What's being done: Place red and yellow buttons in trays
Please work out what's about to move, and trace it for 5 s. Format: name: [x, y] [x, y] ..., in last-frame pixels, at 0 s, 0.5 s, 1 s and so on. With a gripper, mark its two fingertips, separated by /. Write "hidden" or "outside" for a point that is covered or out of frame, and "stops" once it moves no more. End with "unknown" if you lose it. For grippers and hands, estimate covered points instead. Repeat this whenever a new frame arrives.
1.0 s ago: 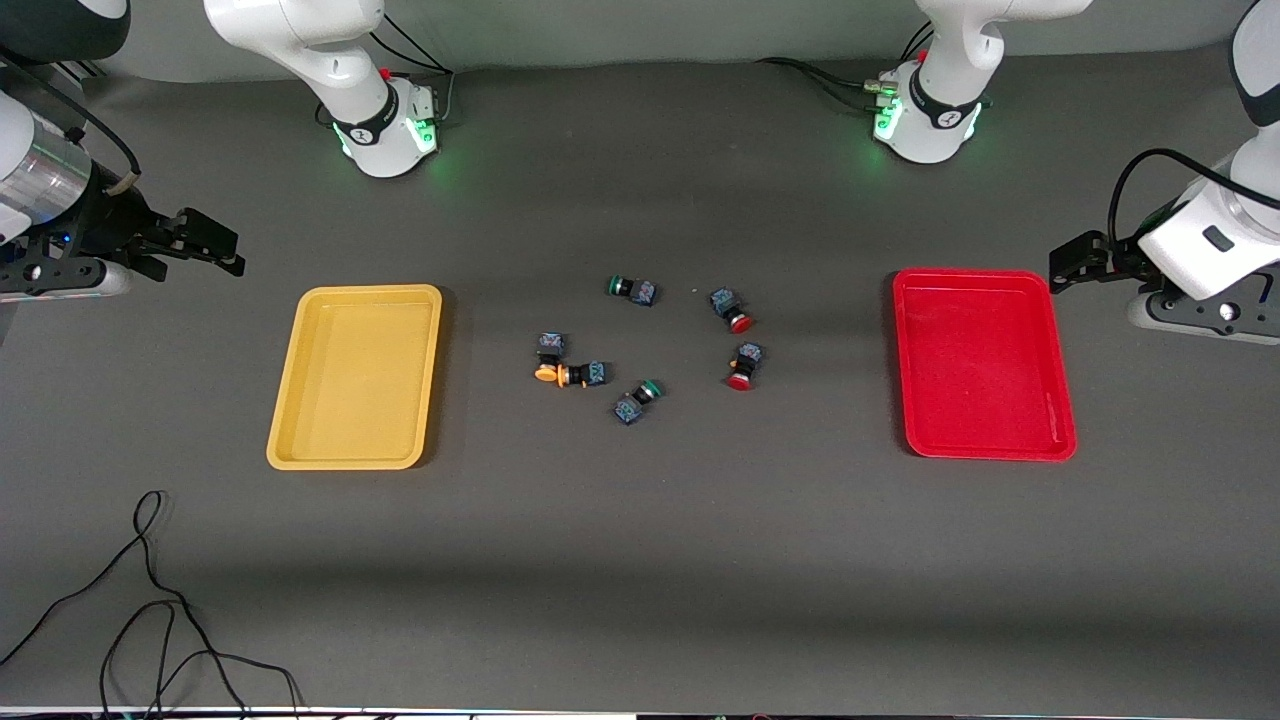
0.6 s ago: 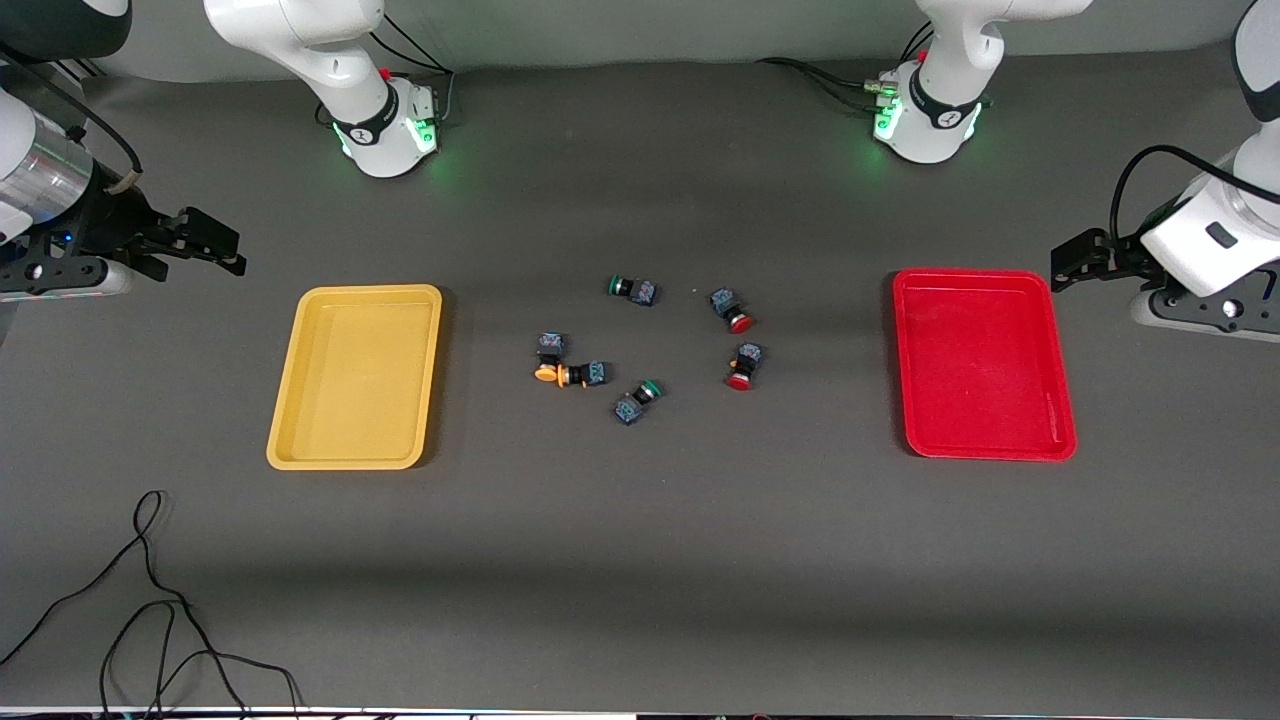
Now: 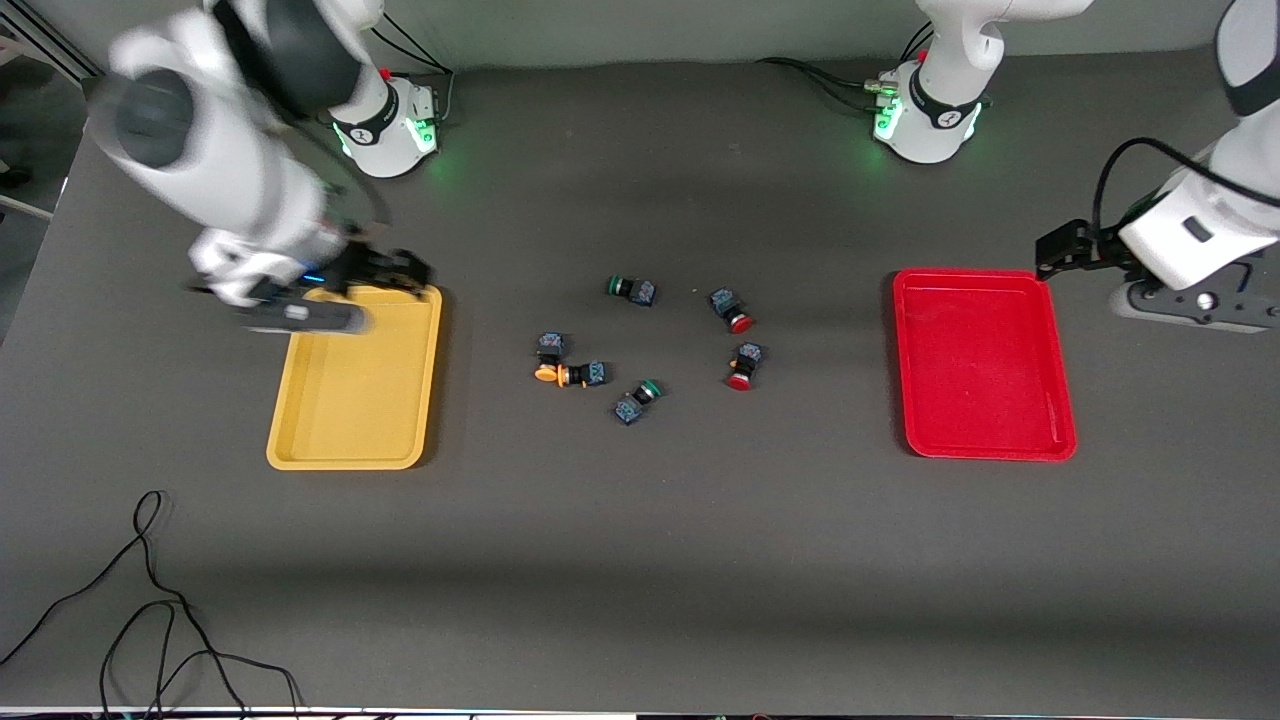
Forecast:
yellow push button: [550, 356] [550, 356] [550, 356] [550, 356] [518, 354] [386, 347] hidden hidden hidden hidden [356, 344]
red push button: [730, 310] [730, 310] [730, 310] hidden hidden hidden hidden hidden hidden hidden [940, 363]
robot's left gripper: [1041, 274]/[1121, 284] [882, 279]/[951, 278] [734, 275]/[795, 262] [706, 308]/[759, 292] [705, 325]/[752, 308] [706, 318]/[744, 303] [718, 317]/[740, 309] [779, 307]/[808, 304] [933, 299]/[964, 299] [973, 344]/[1001, 345] [934, 361]/[959, 362]
robot's right gripper: [355, 293]/[422, 296] [488, 326]/[546, 331] [519, 342]/[569, 344] [522, 348]/[566, 351] [528, 353]/[549, 355] [383, 351]/[408, 354] [320, 333]/[341, 335] [318, 338]/[363, 342] [415, 375]/[464, 393] [550, 380]/[585, 417] [580, 352]/[606, 394]

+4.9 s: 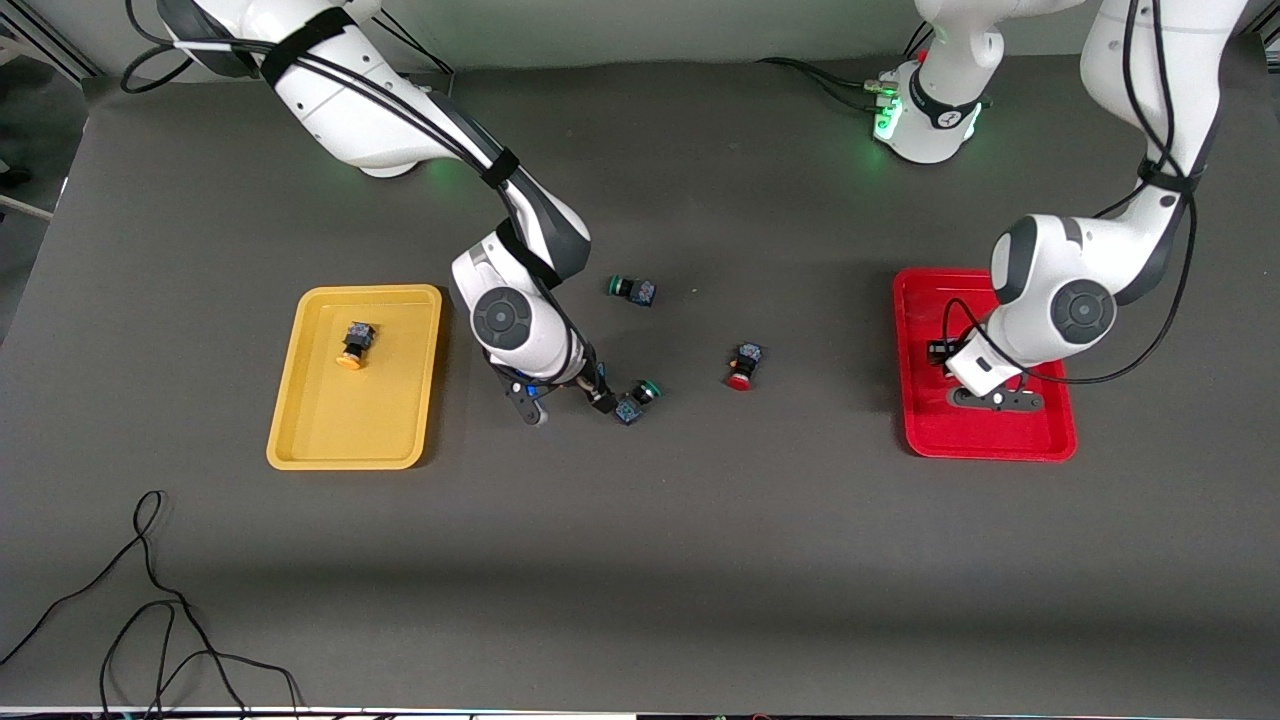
yellow push button: [582, 374] [582, 374] [580, 371] [581, 378] [582, 382] [582, 382] [581, 382] [487, 379] [376, 378] stops
red push button: [744, 366] [744, 366] [744, 366] [744, 366] hidden hidden hidden hidden [1032, 356] [1016, 358] [1006, 358]
robot's left gripper: [936, 361]/[961, 362] [948, 357]/[1002, 360] [974, 334]/[1043, 339] [784, 332]/[847, 340] [718, 364]/[770, 373] [728, 374]/[758, 378] [736, 374]/[754, 376] [847, 358]/[869, 355] [1046, 371]/[1068, 369] [1002, 368]/[1021, 368] [1038, 357]/[1098, 359]
robot's right gripper: [580, 356]/[607, 398] [568, 350]/[593, 389] [575, 363]/[587, 381] [482, 359]/[487, 363] [462, 351]/[483, 370] [567, 356]/[595, 393] [580, 368]/[600, 393] [538, 380]/[552, 396] [358, 371]/[378, 381] [341, 369]/[373, 383] [219, 331]/[267, 353]

